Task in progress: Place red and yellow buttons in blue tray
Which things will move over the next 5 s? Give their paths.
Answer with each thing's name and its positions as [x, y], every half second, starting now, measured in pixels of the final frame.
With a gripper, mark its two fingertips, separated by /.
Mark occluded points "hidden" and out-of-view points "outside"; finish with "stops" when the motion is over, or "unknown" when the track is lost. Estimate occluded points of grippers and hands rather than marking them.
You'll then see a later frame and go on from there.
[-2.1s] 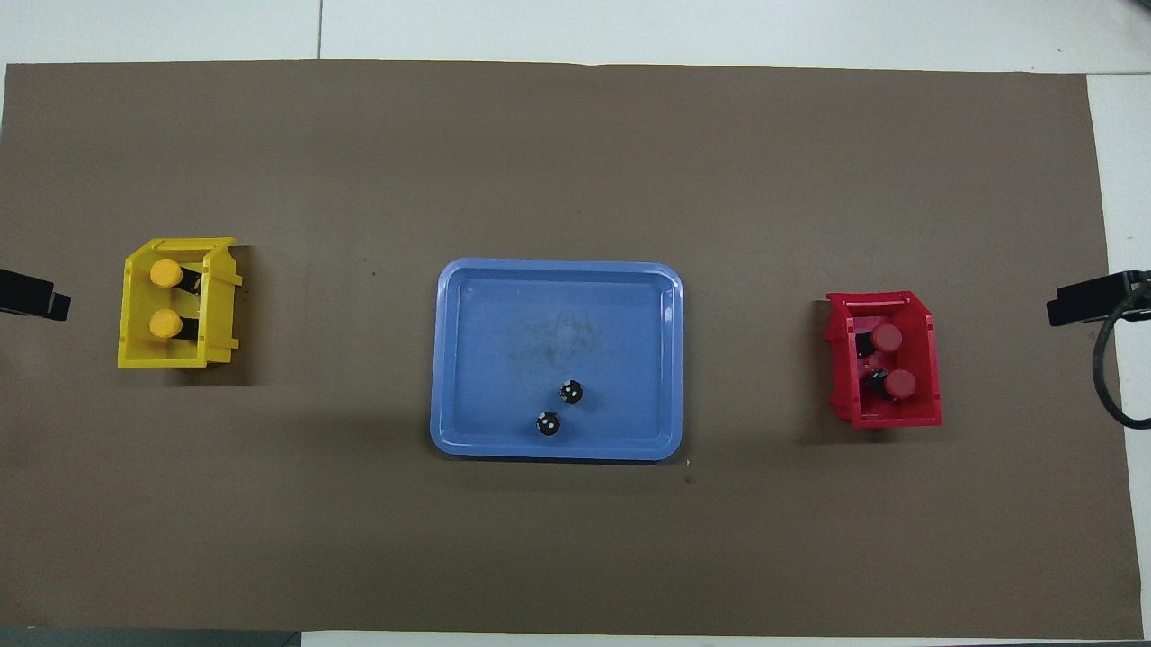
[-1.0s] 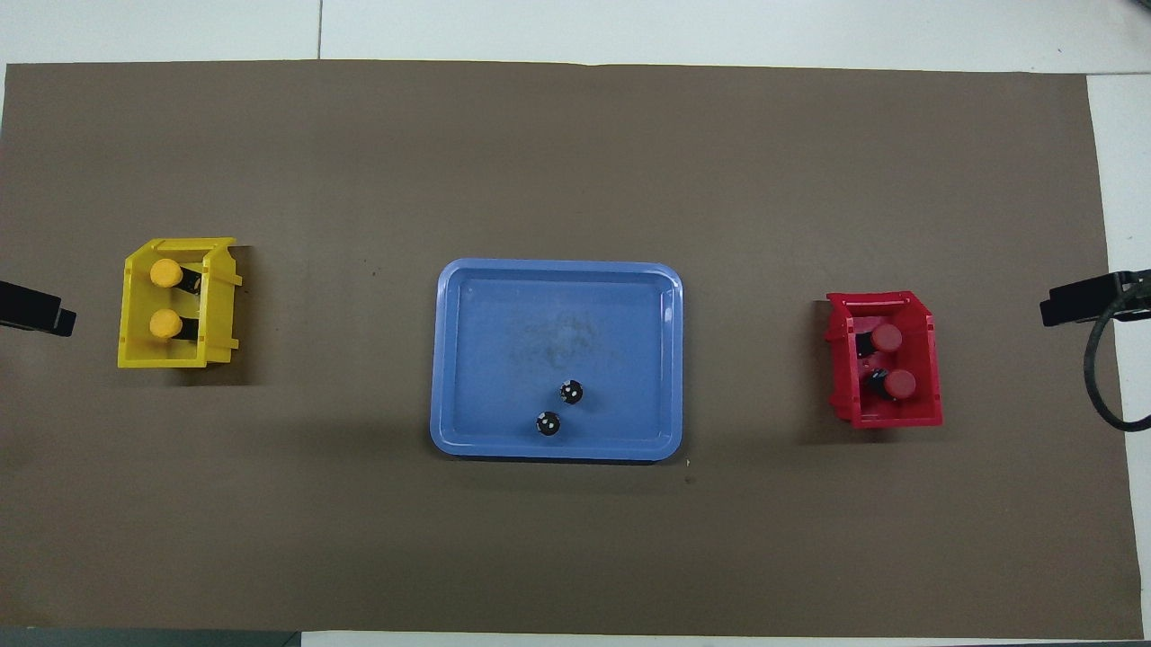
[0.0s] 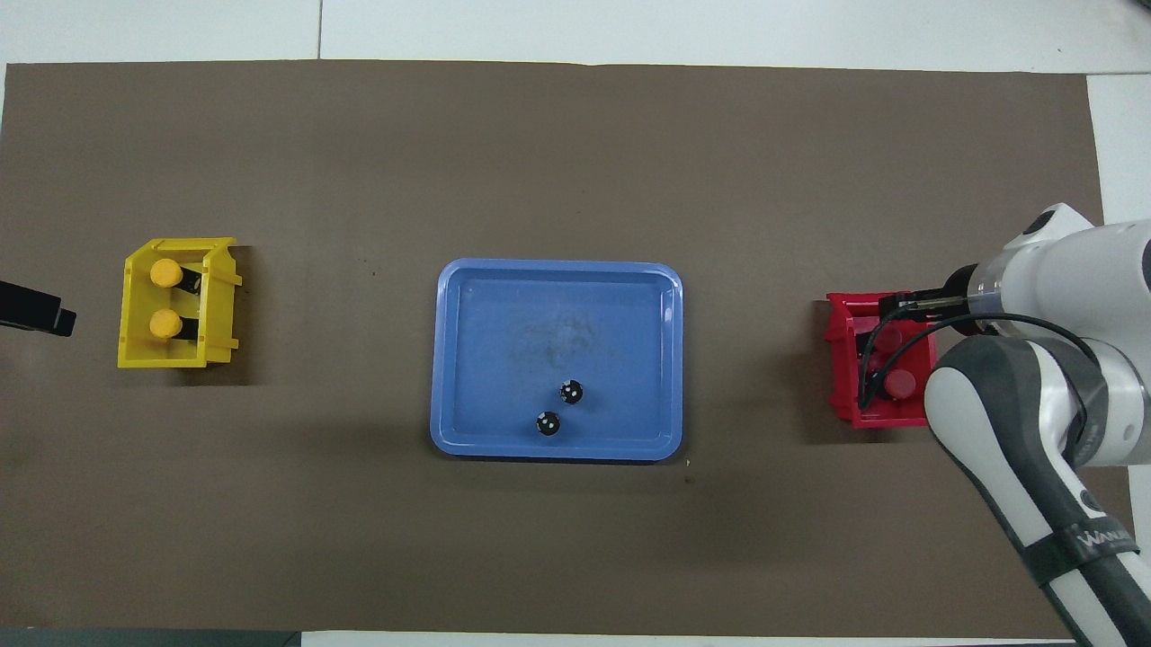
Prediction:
red button: [881, 338] [881, 338] hidden hidden hidden hidden hidden hidden [579, 329] stops
yellow button: [174, 275] [174, 275] [174, 275] [174, 275] [174, 275] [174, 275] [174, 275] [174, 275] [176, 265] [275, 256] [479, 297]
robot's left gripper: [52, 319]/outside [52, 319]/outside [52, 319]/outside [50, 320]/outside [42, 278]/outside [124, 258]/[63, 259] [160, 254]/[111, 257] [174, 265]/[127, 269] [166, 264]/[136, 266] [302, 229]/[267, 234] [497, 288]/[467, 293]
robot's right gripper: [936, 306]/[884, 309] [911, 320]/[863, 324] [906, 328]/[862, 334] [898, 330]/[869, 333] [938, 294]/[904, 300] [700, 291]/[666, 289] [607, 322]/[578, 320] [605, 323]/[563, 318] [780, 284]/[701, 285] [943, 355]/[871, 368] [930, 360]/[873, 369]

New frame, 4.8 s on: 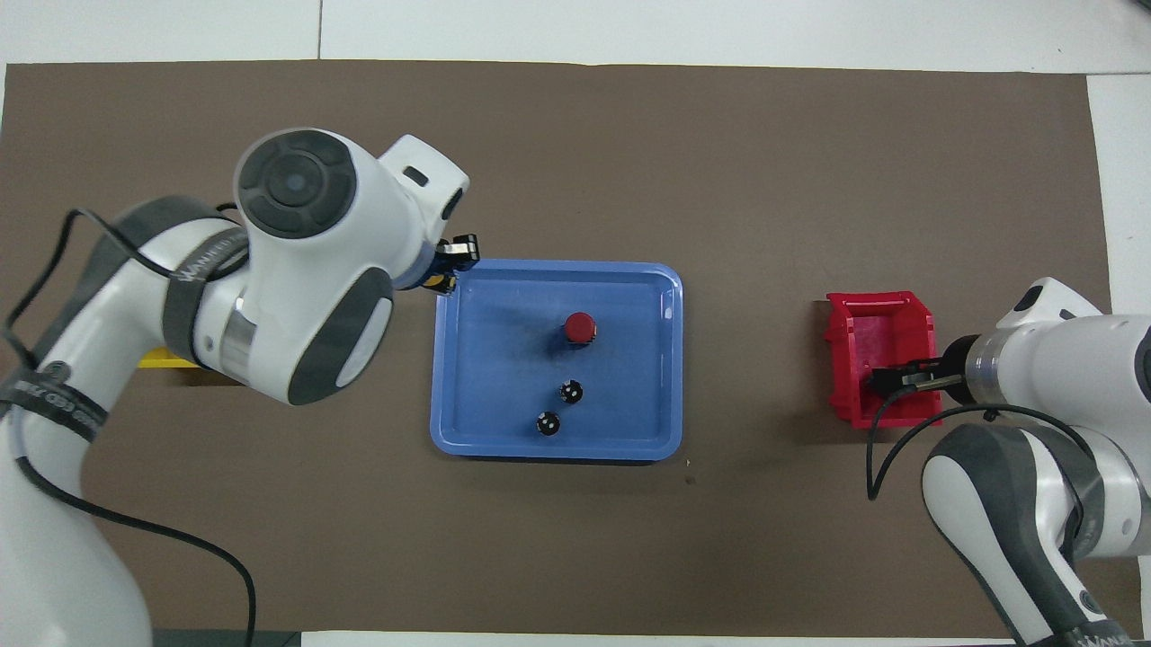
red button: [894, 383] [894, 383] hidden hidden [795, 316] hidden hidden [640, 334] stops
yellow button: [437, 280] [522, 315] stops
yellow button: hidden [173, 325] [173, 325] hidden [173, 325] [173, 325] [173, 325] [122, 302] [309, 293] [426, 320] [460, 327]
robot's left gripper: [448, 266]/[416, 271] [522, 305]/[493, 310] [532, 307]/[488, 318] [364, 265]/[280, 279] [120, 267]/[44, 271] [162, 298]/[114, 301] [179, 315]/[132, 317] [133, 304]/[100, 306] [289, 265]/[253, 269] [442, 312]/[412, 316] [465, 317]/[436, 321]
robot's right gripper: [946, 363]/[880, 373] [922, 363]/[871, 370] [915, 375]/[871, 381] [915, 372]/[886, 376] [809, 302]/[774, 303] [649, 319]/[620, 317] [657, 335]/[625, 333] [796, 266]/[715, 253] [1062, 279]/[962, 268] outside/[1058, 276] outside/[1070, 276]

